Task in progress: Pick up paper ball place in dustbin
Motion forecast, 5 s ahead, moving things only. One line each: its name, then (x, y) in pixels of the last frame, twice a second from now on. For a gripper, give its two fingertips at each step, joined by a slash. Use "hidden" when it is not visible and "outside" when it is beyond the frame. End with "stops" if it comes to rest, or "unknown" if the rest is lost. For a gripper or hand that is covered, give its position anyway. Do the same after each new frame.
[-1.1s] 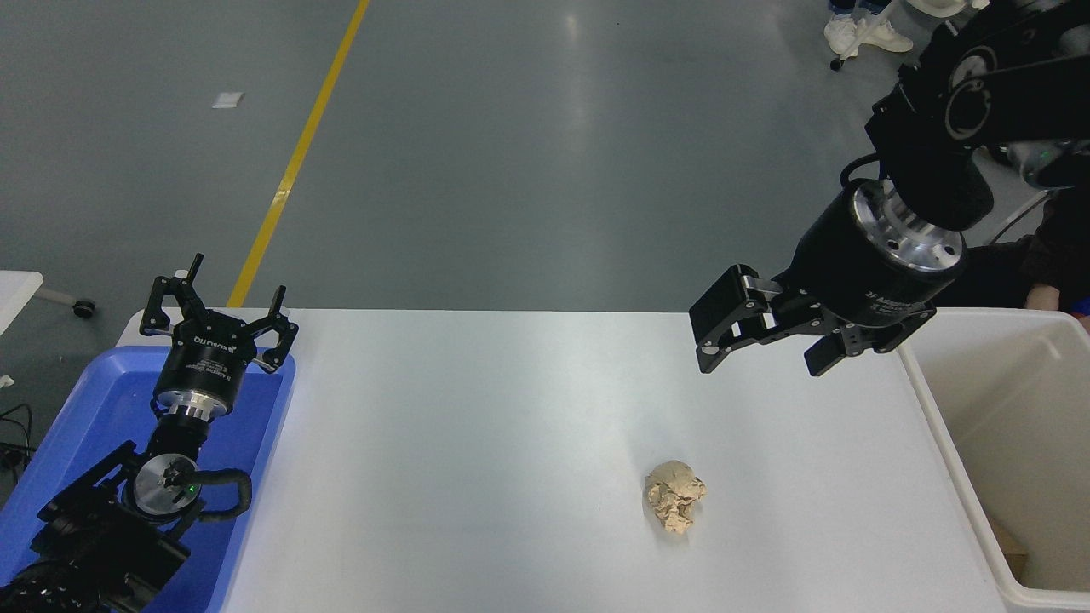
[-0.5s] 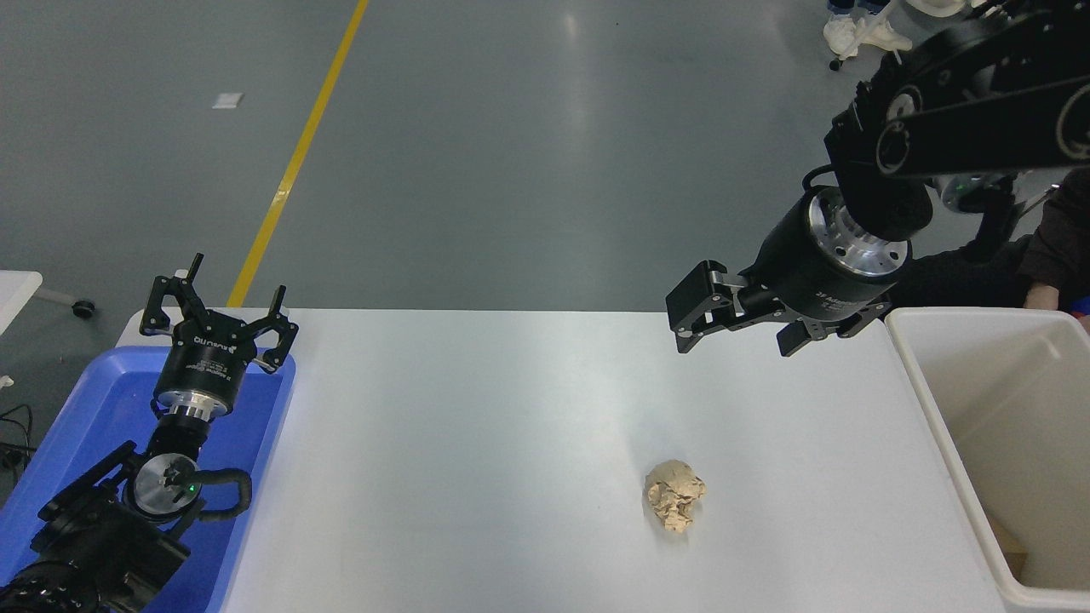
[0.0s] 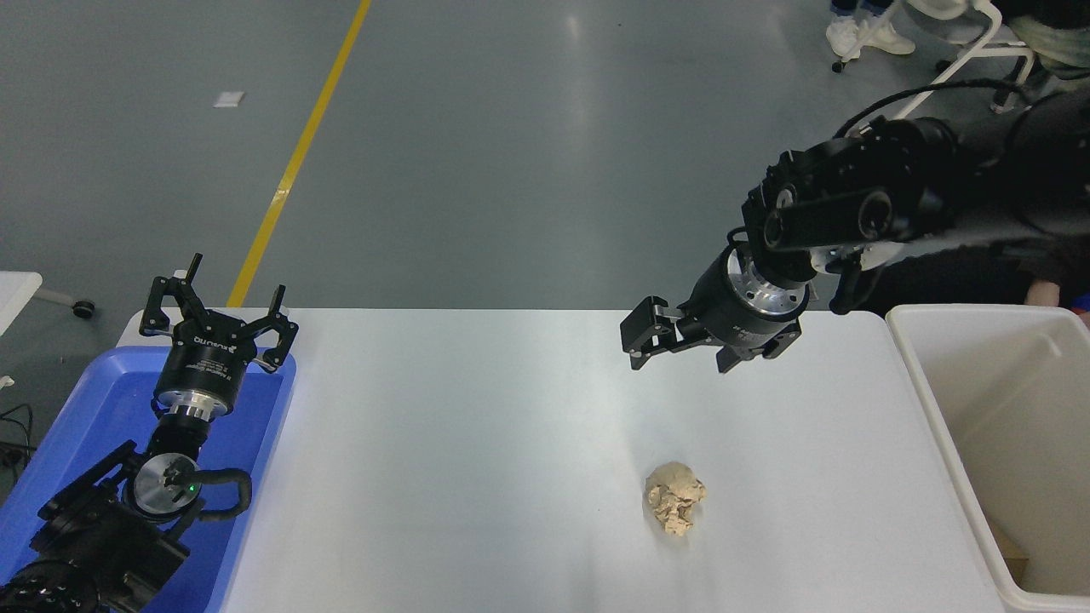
crumpled brown paper ball: (674, 497) (674, 497) (674, 497) (673, 498) (666, 500) (669, 469) (690, 371) (784, 303) (975, 289) (1052, 366) (1022, 436)
robot's right gripper: (642, 365)/(721, 369) (653, 427)/(722, 432) (663, 467)/(729, 472) (656, 474)/(705, 481) (675, 483)/(675, 483) (680, 451)/(680, 451) (691, 323)/(691, 323) (780, 269)/(780, 269) (1046, 238)/(1046, 238) (1087, 350)/(1087, 350) (1044, 440)/(1044, 440)

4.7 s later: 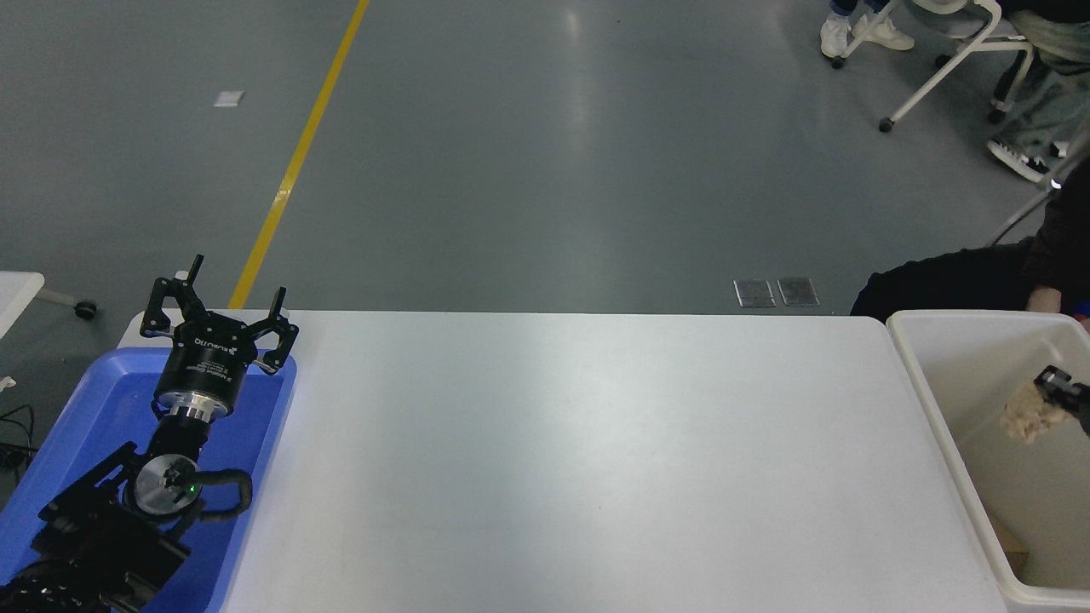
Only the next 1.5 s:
crumpled brown paper ball: (1030, 410) (1015, 456) hidden hidden
robot's right gripper: (1058, 399)/(1058, 399) (1022, 424)/(1076, 480) (1001, 339)/(1065, 382) (830, 274)/(906, 291)

